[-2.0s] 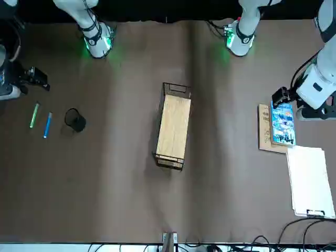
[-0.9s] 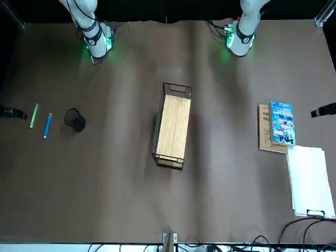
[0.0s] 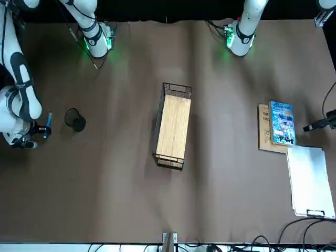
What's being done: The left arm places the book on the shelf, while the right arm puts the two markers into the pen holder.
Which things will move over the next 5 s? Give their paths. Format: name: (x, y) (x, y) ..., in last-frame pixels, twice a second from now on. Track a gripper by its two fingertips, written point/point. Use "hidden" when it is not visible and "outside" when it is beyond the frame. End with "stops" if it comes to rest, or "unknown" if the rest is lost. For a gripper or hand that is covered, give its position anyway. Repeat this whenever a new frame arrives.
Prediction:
blue illustrated book: (282, 123) (282, 123) (281, 123) (282, 122) (284, 125) (268, 122) (240, 123) (208, 126) (189, 126) (182, 125) (178, 128)
blue marker: (48, 125) (48, 125) (46, 121) (53, 117) (58, 117) (63, 119) (69, 121) (75, 121) (78, 121) stops
left gripper: (51, 130)/(50, 133) (50, 131)/(49, 133) (48, 127)/(48, 129) (54, 123)/(53, 125) (57, 120)/(55, 124) (60, 120)/(59, 125) (53, 119)/(51, 125) (39, 117)/(38, 125) (26, 118)/(25, 123) (26, 122)/(26, 125) (32, 123)/(31, 125)
right gripper: (303, 128)/(306, 131) (294, 130)/(296, 132) (287, 131)/(289, 133) (288, 131)/(290, 133) (293, 129)/(295, 131) (279, 127)/(281, 129) (250, 129)/(252, 131) (218, 133)/(219, 134) (197, 133)/(199, 135) (190, 132)/(191, 134) (186, 136)/(188, 137)

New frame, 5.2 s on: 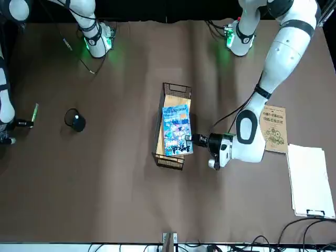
green marker: (34, 115) (39, 115) (43, 114) (48, 114) (54, 115) (60, 117) (67, 119) (72, 121) stops
left gripper: (34, 123)/(33, 125) (39, 122)/(38, 124) (44, 121)/(43, 123) (49, 120)/(48, 122) (53, 119)/(51, 123) (57, 119)/(55, 124) (60, 119)/(60, 125) (60, 118)/(61, 125) (57, 117)/(57, 122) (55, 112)/(54, 115) (55, 98)/(54, 102)
right gripper: (185, 138)/(187, 139) (194, 139)/(195, 141) (202, 140)/(202, 142) (211, 140)/(211, 142) (237, 127)/(237, 129) (262, 113)/(264, 116) (276, 106)/(278, 109) stops

